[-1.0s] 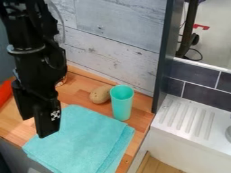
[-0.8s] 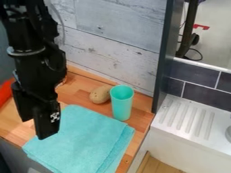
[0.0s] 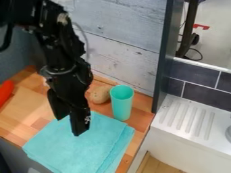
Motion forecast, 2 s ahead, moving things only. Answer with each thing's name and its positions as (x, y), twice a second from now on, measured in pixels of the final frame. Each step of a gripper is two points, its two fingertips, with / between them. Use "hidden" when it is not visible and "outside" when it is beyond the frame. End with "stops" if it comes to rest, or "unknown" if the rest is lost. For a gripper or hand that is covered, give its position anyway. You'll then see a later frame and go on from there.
turquoise cloth: (81, 142) (81, 142) (81, 142) (66, 133) (50, 124)
black robot gripper: (63, 118)/(80, 134) (68, 123)/(85, 136) (68, 132)/(86, 145) (54, 123)/(71, 134) (39, 113)/(56, 123)

